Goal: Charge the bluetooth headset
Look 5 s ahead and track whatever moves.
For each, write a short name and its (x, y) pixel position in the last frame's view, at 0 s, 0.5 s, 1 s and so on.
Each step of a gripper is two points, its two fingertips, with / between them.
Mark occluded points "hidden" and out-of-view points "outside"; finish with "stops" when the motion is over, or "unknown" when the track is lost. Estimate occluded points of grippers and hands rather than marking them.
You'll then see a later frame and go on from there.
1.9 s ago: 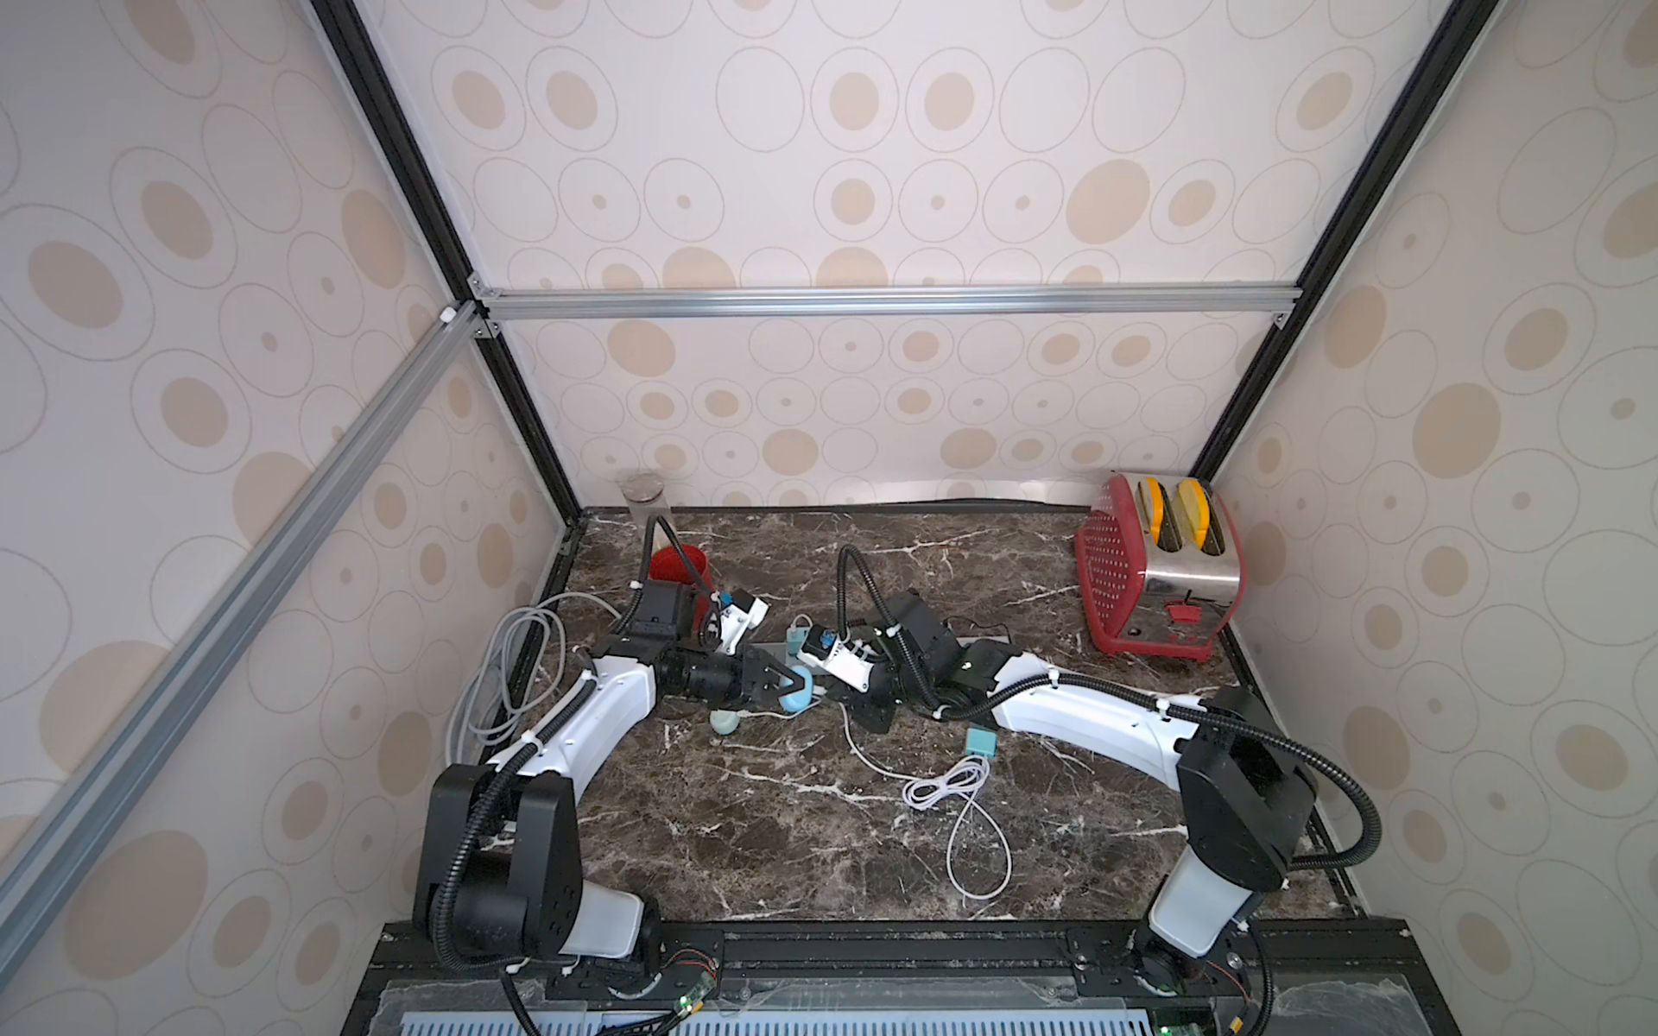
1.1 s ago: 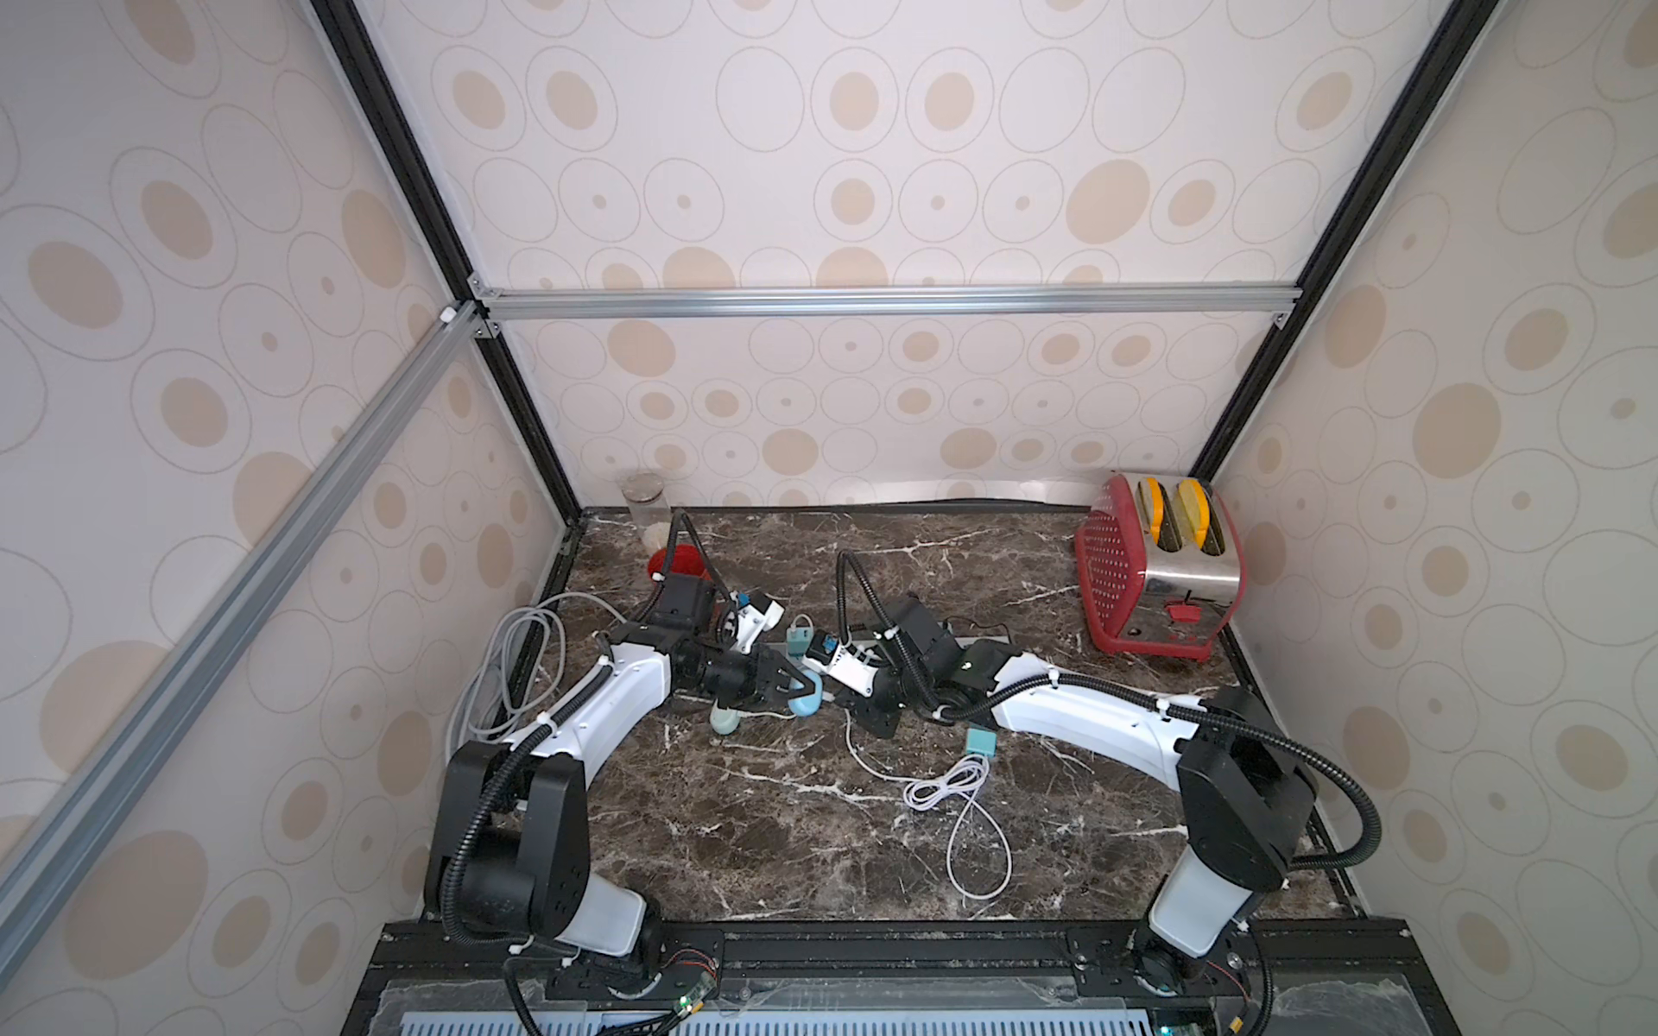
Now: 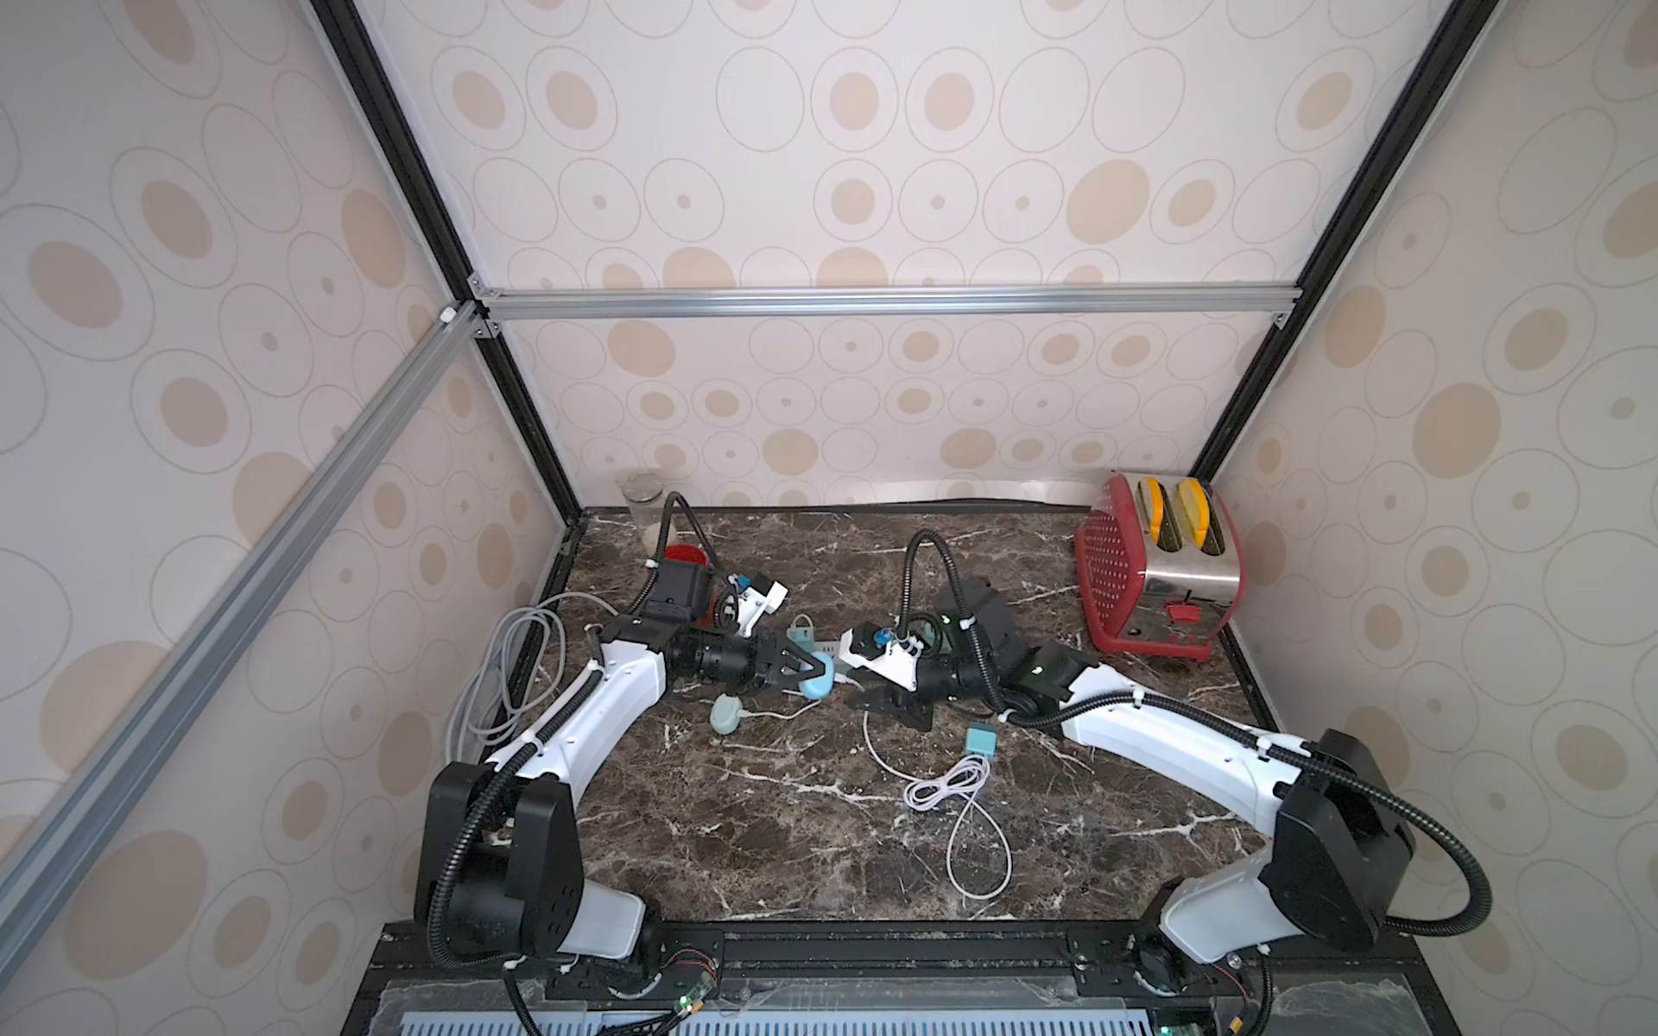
blue bluetooth headset case: (816, 673) (815, 678) (814, 683) (817, 685) (821, 686) (805, 704) (793, 735) (792, 754) stops
teal charger plug: (979, 743) (979, 743) (979, 743) (979, 743) (979, 743) (981, 742) (984, 741) (985, 741) (984, 739) (971, 719) (946, 676)
left gripper: (826, 671)/(819, 660) (824, 676)/(818, 665) (822, 680)/(816, 670) (826, 682)/(821, 672) (832, 684)/(826, 673) (813, 701)/(807, 692) (801, 734)/(796, 724) (799, 752)/(794, 741) (791, 754)/(788, 739) (786, 743)/(787, 717) (800, 710)/(806, 671)
right gripper: (847, 681)/(847, 673) (844, 686)/(844, 678) (840, 691)/(840, 683) (842, 693)/(842, 685) (845, 694)/(845, 686) (888, 701)/(886, 682) (954, 714)/(949, 679) (981, 750)/(978, 715) (975, 752)/(972, 724) (961, 730)/(957, 704) (940, 689)/(935, 666)

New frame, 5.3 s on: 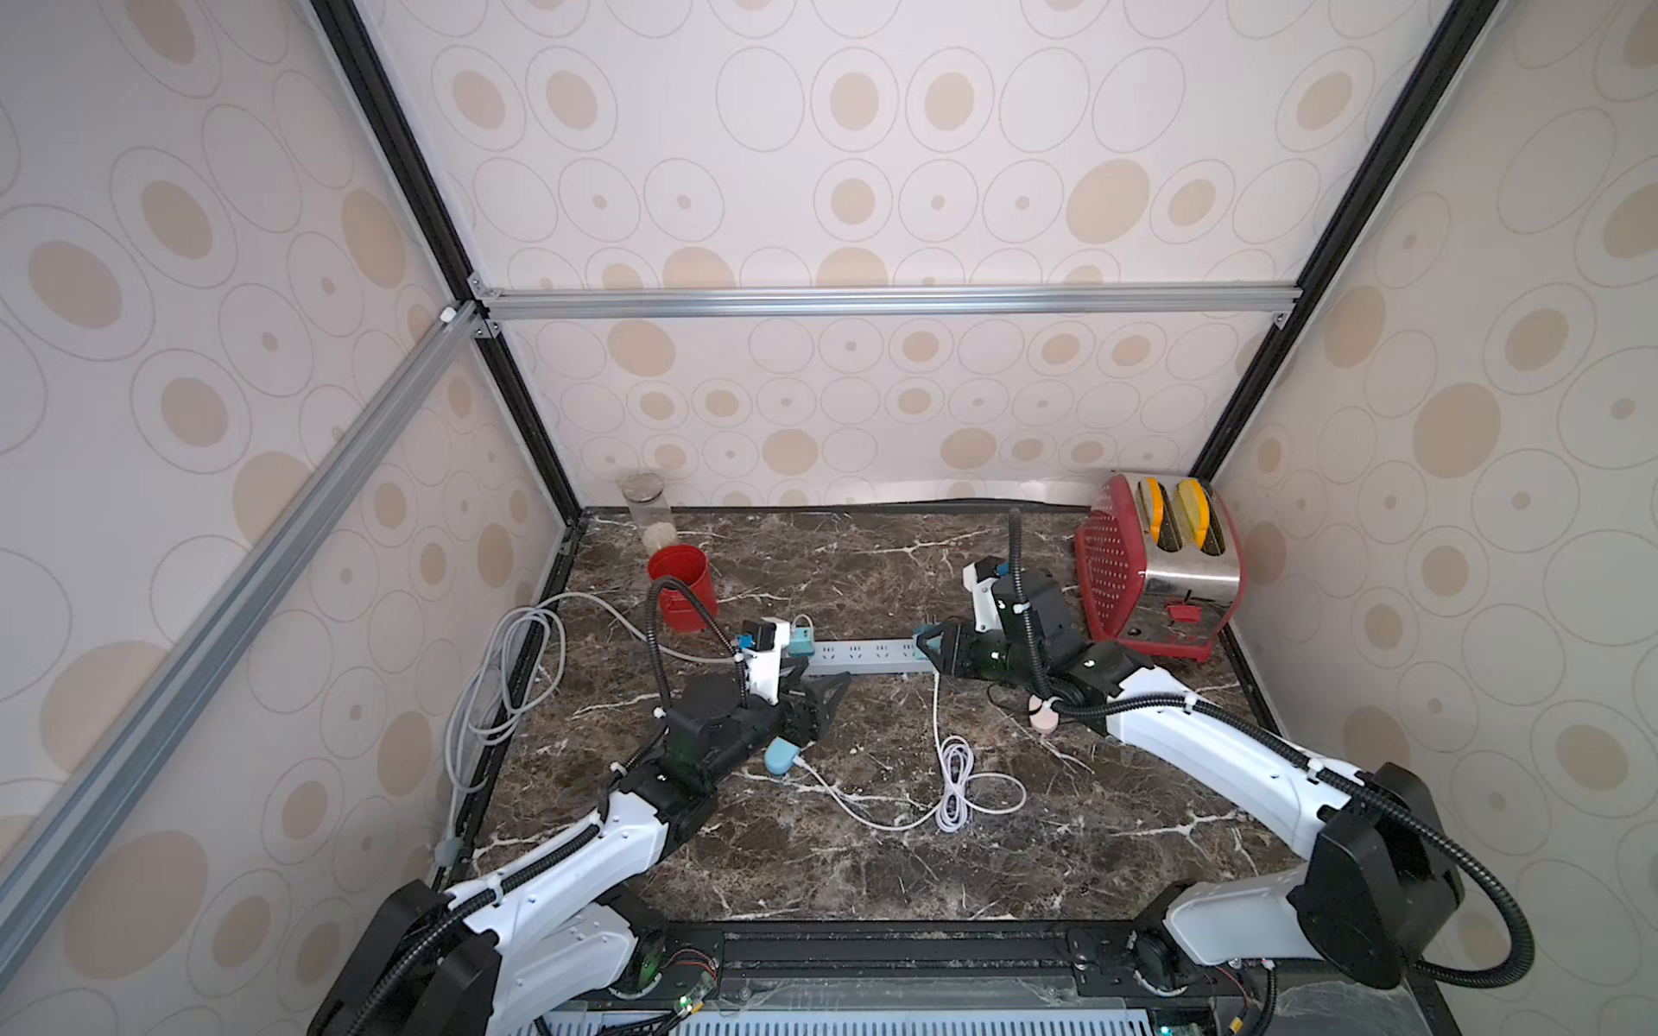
teal charger plug: (930, 642) (904, 619) (889, 616) (882, 614) (876, 612) (870, 611) (864, 611) (859, 610) (850, 611) hidden hidden
white charging cable: (940, 782) (933, 780) (922, 780) (918, 780) (914, 780) (911, 780) (910, 780) (908, 780) (899, 780) stops
left gripper: (839, 704)/(847, 673) (881, 684)/(850, 653) (896, 663)/(863, 642) (893, 651)/(862, 635) (890, 639)/(861, 627) (882, 633)/(857, 623) (871, 630)/(852, 622) (866, 622)/(850, 615) (850, 637)/(837, 622) (842, 645)/(829, 637) (855, 637)/(842, 629)
right gripper: (933, 655)/(925, 635) (901, 629)/(901, 609) (889, 624)/(886, 606) (884, 622)/(882, 604) (880, 620)/(877, 602) (874, 619)/(873, 601) (868, 619)/(869, 601) (941, 633)/(932, 603) (1018, 681)/(1005, 650) (1018, 704)/(1013, 681) (1008, 707)/(1003, 684)

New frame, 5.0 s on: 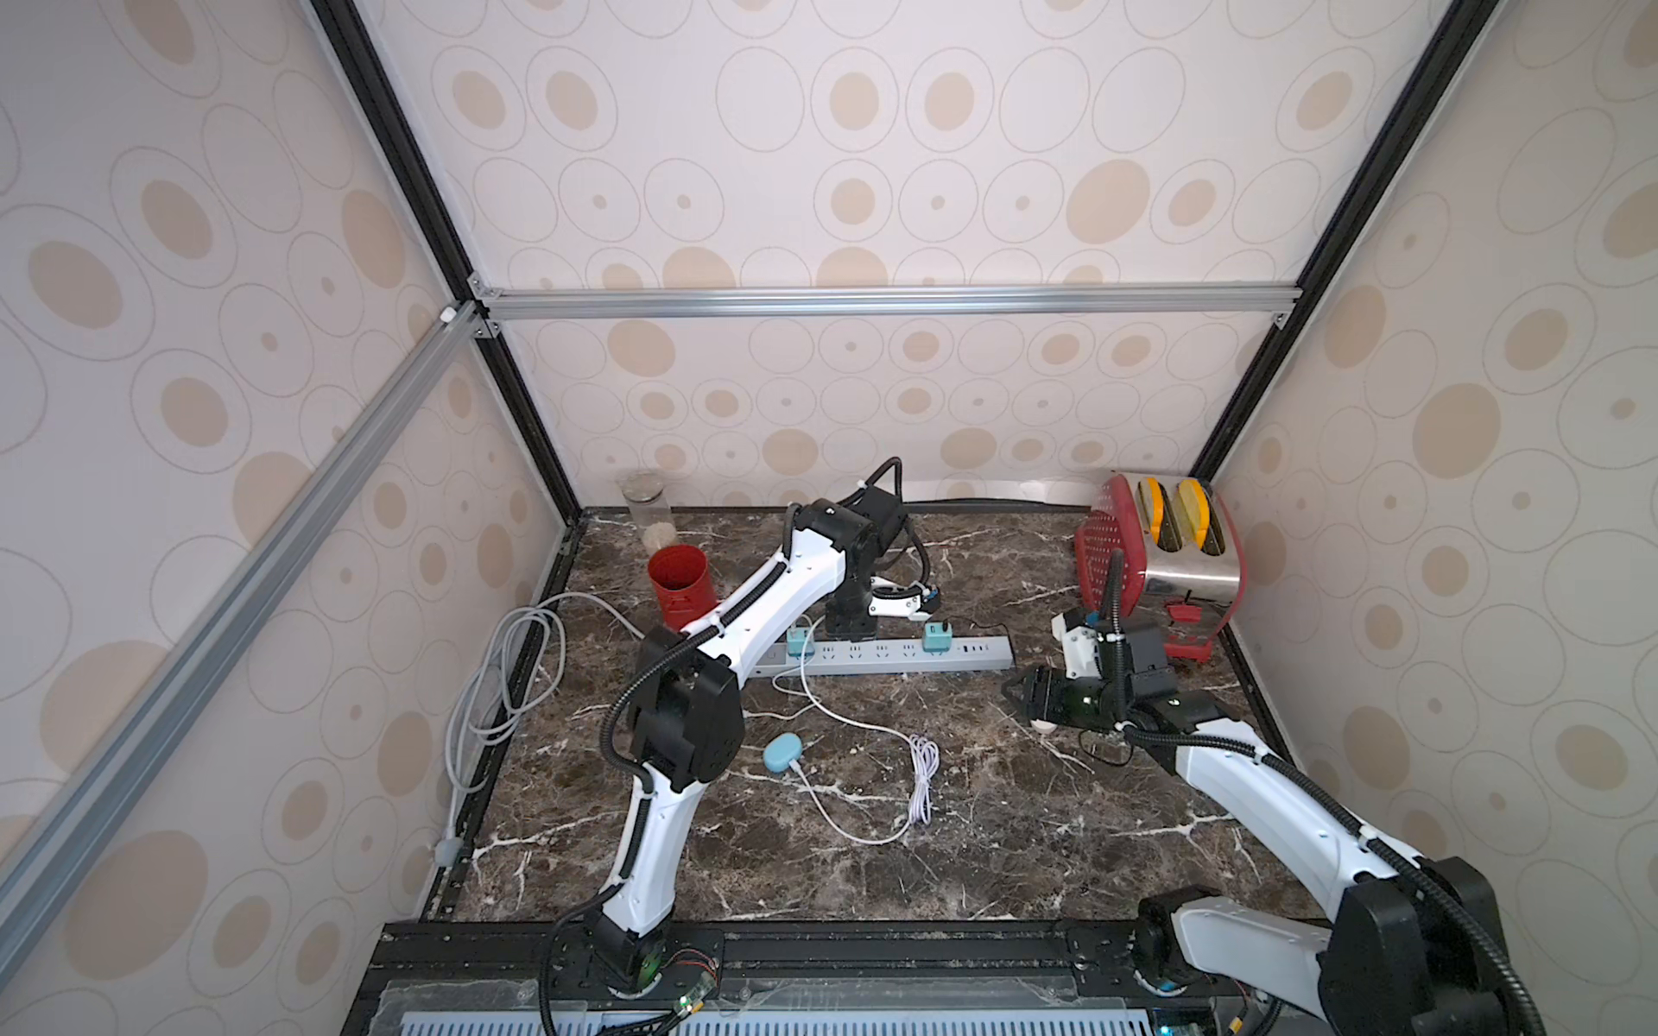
right gripper: (1008, 707)/(1003, 684) (1005, 706)/(1000, 684) (1003, 705)/(997, 684) (1000, 704)/(995, 684) (1000, 701)/(995, 680) (1000, 698)/(995, 679) (997, 692)/(991, 673) (991, 682)/(988, 667) (988, 673)/(985, 660) (987, 665)/(982, 652) (989, 661)/(984, 646)

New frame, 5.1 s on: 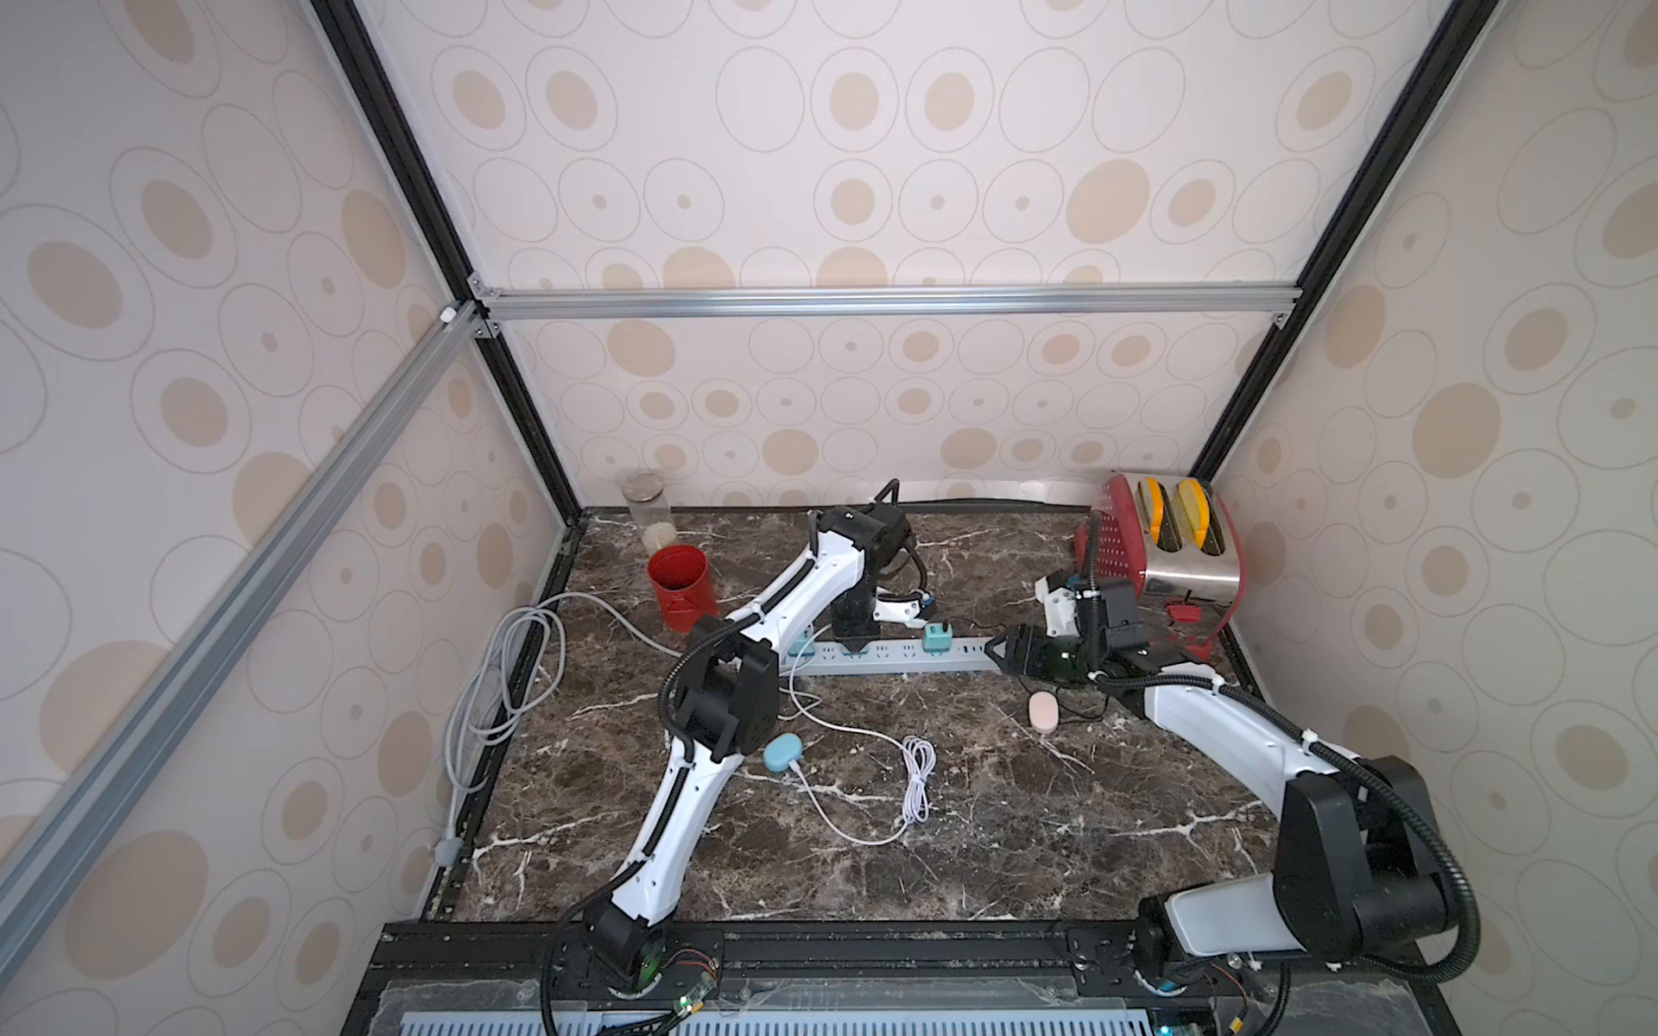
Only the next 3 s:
left gripper: (858, 647)/(850, 635) (860, 637)/(842, 622) (846, 613)/(827, 603) (745, 647)/(755, 609) (688, 684)/(696, 652) stops
right gripper: (990, 660)/(985, 645) (1007, 658)/(999, 639) (1025, 671)/(1018, 647) (1035, 685)/(1030, 656) (1056, 690)/(1053, 660) stops

